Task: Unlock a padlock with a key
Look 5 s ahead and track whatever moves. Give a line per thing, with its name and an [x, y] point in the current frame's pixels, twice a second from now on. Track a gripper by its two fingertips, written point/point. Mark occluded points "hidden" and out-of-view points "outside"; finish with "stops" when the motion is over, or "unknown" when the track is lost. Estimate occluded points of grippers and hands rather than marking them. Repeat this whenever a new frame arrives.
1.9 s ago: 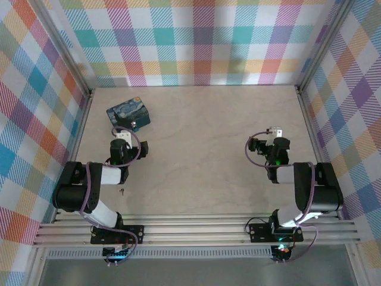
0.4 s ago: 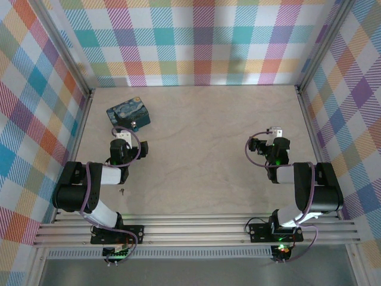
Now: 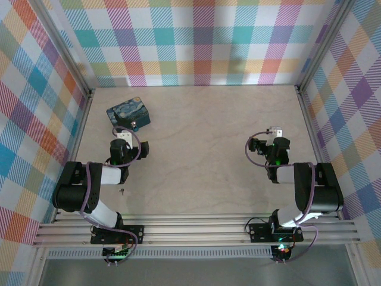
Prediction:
blue painted tin box: [129, 116] [129, 116] [129, 116] [136, 119] [163, 127] [190, 136] [209, 131] [219, 120] [216, 117] stops
small metal padlock: [135, 127] hidden [135, 127] [142, 130] [168, 141] [191, 149] [209, 144] [219, 133] [218, 129] [217, 131] hidden
robot's left gripper: [124, 141]/[143, 141] [108, 127]/[129, 123] [100, 130]/[112, 120] [116, 126]/[121, 121] [145, 134]/[147, 133] [171, 142]/[174, 142] [189, 137]/[192, 136] [203, 123]/[206, 122] [200, 124]/[207, 122] [185, 126]/[195, 124] [133, 151]/[145, 147]
robot's right gripper: [257, 136]/[277, 137] [257, 124]/[277, 127] [240, 122]/[255, 127] [232, 127]/[247, 133] [232, 128]/[246, 135] [212, 133]/[225, 137] [216, 132]/[227, 136] [229, 117]/[239, 121] [223, 108]/[236, 114] [222, 107]/[237, 113] [219, 127]/[234, 134]

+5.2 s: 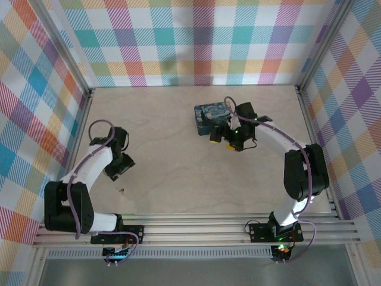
small silver key: [121, 191] [121, 191] [122, 192] [126, 191] [153, 181] [195, 166] hidden [218, 143] [224, 138] [225, 142] [225, 146]
robot's left gripper: [117, 174]/[128, 167] [116, 194]/[123, 186] [118, 191]/[124, 185] [122, 189]/[123, 188] [139, 182]/[139, 181] [197, 160]/[197, 160] [215, 153]/[215, 153] [219, 138]/[219, 138] [225, 134]/[225, 134] [228, 136]/[228, 136] [227, 143]/[227, 143]
robot's right gripper: [214, 139]/[229, 144] [214, 150]/[229, 155] [214, 150]/[229, 155] [215, 149]/[230, 154] [215, 149]/[231, 154] [223, 148]/[236, 155] [237, 141]/[244, 150] [234, 132]/[238, 142] [229, 131]/[231, 141] [227, 127]/[229, 137] [227, 130]/[227, 133]

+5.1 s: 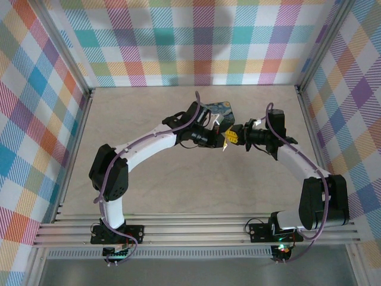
small silver key: [225, 147] [223, 147] [224, 143] [225, 141] [227, 142] [227, 135] [227, 128] [227, 124] [226, 121] hidden hidden
robot's left gripper: [226, 144]/[226, 144] [224, 145]/[224, 145] [224, 141]/[224, 141] [227, 135]/[227, 135] [228, 139]/[228, 139] [224, 141]/[225, 141] [216, 131]/[223, 136] [215, 126]/[222, 134] [221, 115]/[227, 124] [226, 113]/[231, 121] [227, 118]/[227, 118]
robot's right gripper: [227, 130]/[227, 132] [227, 130]/[227, 130] [227, 127]/[229, 133] [227, 130]/[229, 140] [228, 133]/[228, 135] [227, 134]/[227, 134] [227, 119]/[228, 119] [227, 112]/[227, 112] [229, 107]/[229, 107] stops

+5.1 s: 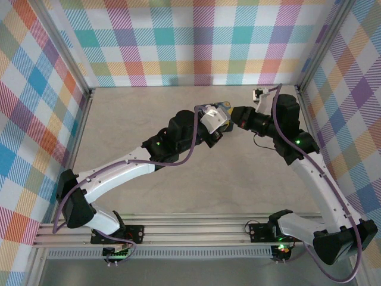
robot's left gripper: [227, 118]/[227, 118] [225, 118]/[230, 125] [225, 119]/[227, 121] [223, 122]/[223, 122] [202, 113]/[202, 113] [216, 112]/[216, 112] [221, 110]/[221, 110] [222, 112]/[222, 112] [205, 106]/[212, 107] [220, 111]/[223, 111] [225, 111]/[227, 111]
robot's right gripper: [231, 109]/[231, 109] [229, 110]/[229, 110] [227, 111]/[228, 111] [224, 109]/[230, 113] [234, 99]/[238, 103] [227, 96]/[229, 99] [222, 97]/[222, 98] [222, 99]/[222, 99] [228, 99]/[228, 99] [225, 104]/[225, 104] [224, 101]/[224, 101]

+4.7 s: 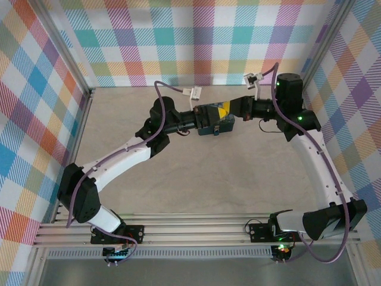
small silver key: [224, 110] [226, 111] [227, 113] [227, 113] [227, 113] [224, 116] [216, 121] [199, 134] [189, 143] [188, 145] [187, 145]
robot's left gripper: [223, 112]/[226, 112] [226, 111]/[227, 111] [225, 114]/[226, 114] [225, 114]/[226, 114] [225, 115]/[226, 114] [225, 114]/[225, 114] [219, 119]/[219, 119] [197, 135]/[197, 135] [188, 144]/[188, 144] [186, 145]/[186, 145] [185, 147]/[185, 147]
robot's right gripper: [225, 103]/[225, 103] [224, 101]/[224, 101] [225, 100]/[225, 100] [225, 101]/[225, 101] [225, 101]/[225, 101] [224, 102]/[224, 102] [224, 102]/[228, 102] [216, 116]/[224, 117] [213, 133]/[225, 134] [214, 134]/[226, 133] [212, 130]/[223, 130]

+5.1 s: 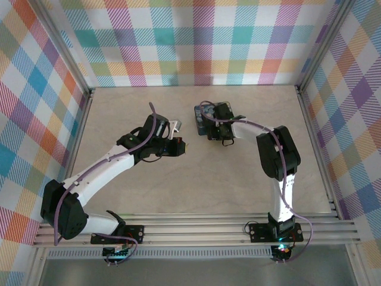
blue painted tin box: [214, 119] [213, 117] [212, 120] [212, 126] [211, 132] [211, 133] [211, 132] [210, 130] [210, 130] [211, 134] [213, 139]
small silver key: [187, 145] [184, 151] [185, 154] [187, 156] [188, 158] [187, 157] [185, 158] [183, 158] [181, 160] [186, 161] [190, 162]
robot's left gripper: [185, 147]/[185, 147] [182, 152]/[182, 152] [182, 156]/[183, 156] [185, 159]/[185, 159] [186, 158]/[186, 158] [186, 158]/[186, 158] [184, 159]/[184, 159] [182, 158]/[182, 158] [180, 160]/[180, 160] [185, 162]/[185, 162] [191, 164]/[191, 164]
robot's right gripper: [213, 133]/[222, 132] [214, 128]/[219, 128] [214, 129]/[217, 129] [215, 143]/[217, 143] [209, 144]/[209, 144] [211, 146]/[221, 146] [211, 145]/[221, 144] [212, 144]/[220, 143] [213, 143]/[217, 142] [217, 150]/[221, 150] [212, 148]/[215, 149]

